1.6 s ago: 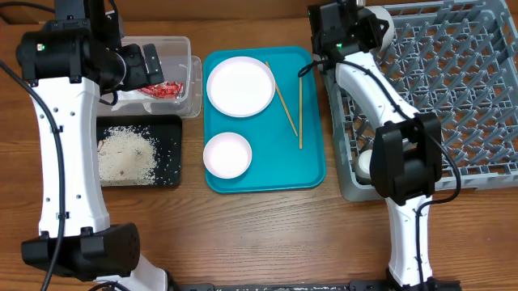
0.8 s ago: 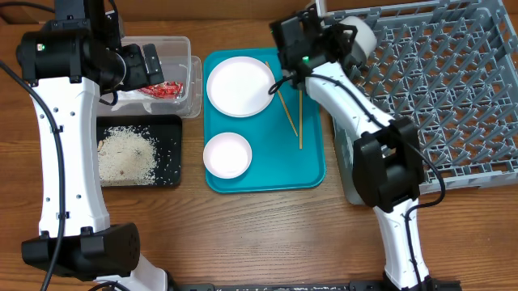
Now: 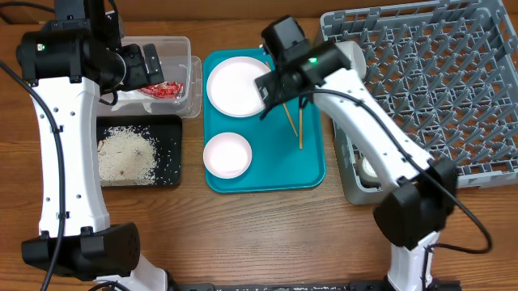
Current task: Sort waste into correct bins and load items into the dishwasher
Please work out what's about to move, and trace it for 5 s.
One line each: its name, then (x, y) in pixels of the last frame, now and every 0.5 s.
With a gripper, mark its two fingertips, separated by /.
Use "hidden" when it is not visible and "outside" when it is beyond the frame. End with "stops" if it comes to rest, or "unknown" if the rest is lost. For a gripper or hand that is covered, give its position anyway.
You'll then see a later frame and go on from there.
small pink bowl: (227, 155) (231, 153) (252, 138) (345, 71) (383, 64) (383, 80) (369, 94) (360, 104) stops
robot's right gripper: (259, 97)/(296, 82) (240, 153)/(259, 153) (265, 154)/(265, 154) (403, 66)/(403, 66) (401, 76)/(401, 76) (396, 80)/(396, 80) (361, 96)/(369, 93) (317, 79)/(353, 71) (253, 52)/(276, 55) (264, 93)/(275, 97) (265, 100)/(272, 103)

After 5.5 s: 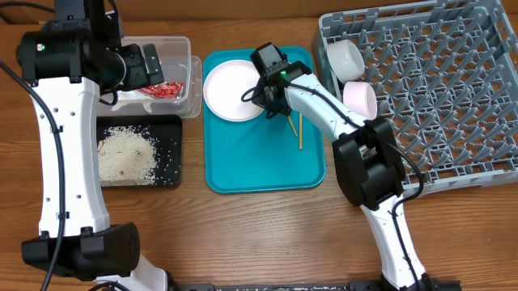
pink plate: (237, 91) (248, 57) (354, 28) (389, 45) (394, 70) (401, 74) stops
wooden chopstick: (282, 99) (282, 99) (282, 99) (282, 99) (282, 99) (282, 99) (282, 99) (282, 99) (284, 99) (292, 108) (321, 78)
robot's right gripper: (267, 101)/(267, 101) (291, 48)/(291, 48) outside (442, 41)/(443, 41) (398, 56)/(443, 51) (362, 18)/(402, 13) (275, 76)/(298, 72) (280, 100)/(294, 97) (286, 110)/(292, 108) (297, 126)/(297, 126) (311, 93)/(311, 93)

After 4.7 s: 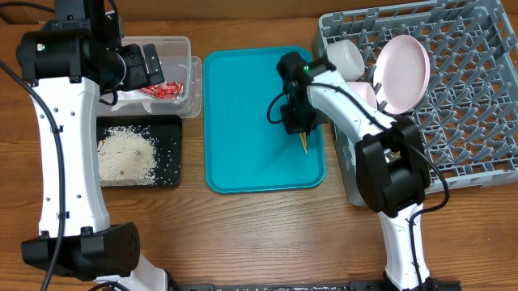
wooden chopstick: (295, 113) (339, 55) (366, 89) (384, 113) (388, 120) stops
wooden chopstick: (303, 108) (303, 108) (303, 108) (303, 108) (303, 108) (303, 108) (303, 108) (303, 110) (306, 108) (330, 79) (386, 105)
robot's right gripper: (299, 127)/(299, 127) (348, 90)/(348, 90) (384, 109)/(385, 109) (385, 124)/(390, 124) (348, 69)/(363, 68) (296, 94)/(312, 91) (298, 112)/(309, 110) (300, 114)/(306, 113) (305, 117)/(305, 117) (339, 85)/(339, 85) (397, 116)/(397, 116)

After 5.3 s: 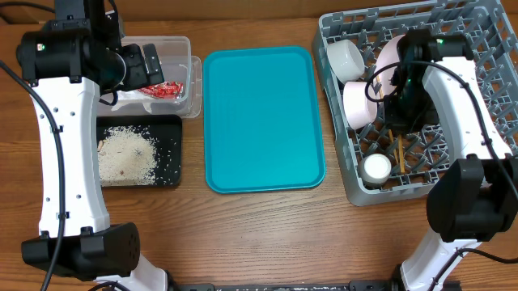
wooden chopstick: (397, 129) (395, 137) (393, 143) stops
robot's right gripper: (399, 130)/(399, 130) (400, 126)/(410, 126) (391, 95)/(412, 96) (380, 87)/(437, 86) (388, 112)/(447, 107) (392, 94)/(453, 90) (416, 78)/(476, 79) (401, 126)/(450, 126) (380, 156)/(424, 153) (374, 163)/(416, 159) (374, 163)/(416, 159)

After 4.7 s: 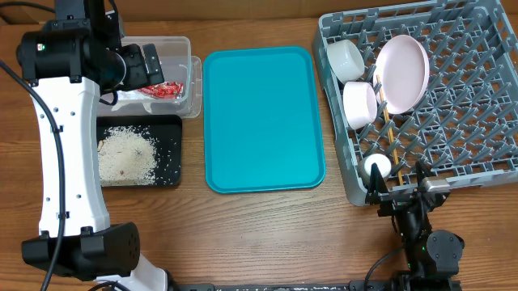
robot's left gripper: (112, 86)/(158, 73) (112, 86)/(158, 73) (111, 83)/(158, 71) (111, 57)/(166, 59) (141, 132)/(187, 137) (146, 165)/(190, 168) (143, 170)/(187, 172) stops

